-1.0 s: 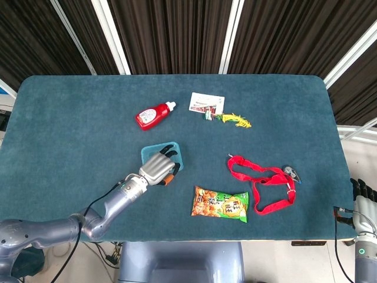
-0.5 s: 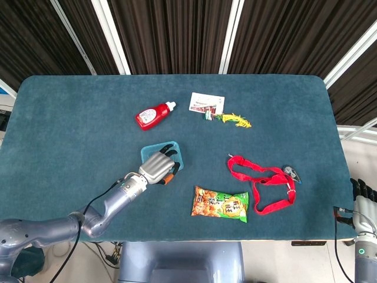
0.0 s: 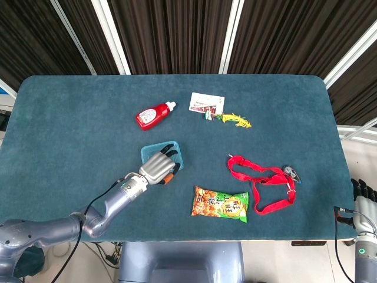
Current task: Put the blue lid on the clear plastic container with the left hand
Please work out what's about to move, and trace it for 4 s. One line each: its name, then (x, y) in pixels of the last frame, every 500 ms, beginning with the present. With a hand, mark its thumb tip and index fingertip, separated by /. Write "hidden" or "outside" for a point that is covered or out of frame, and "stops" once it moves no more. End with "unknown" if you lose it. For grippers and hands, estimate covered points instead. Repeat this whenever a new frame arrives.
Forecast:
left robot hand: (173, 175)/(178, 164) (172, 175)/(178, 164) (172, 175)/(178, 165) (171, 175)/(177, 164) (170, 175)/(176, 164) (163, 171)/(171, 158) (148, 163)/(161, 142) (100, 171)/(106, 145) (66, 189)/(66, 159)
right robot hand: (334, 212)/(352, 179) (335, 212)/(352, 179) (336, 212)/(353, 179) (336, 212)/(353, 179) (336, 212)/(354, 179) (334, 213)/(351, 179) (331, 216)/(346, 179) (325, 216)/(336, 178) (317, 214)/(325, 175)

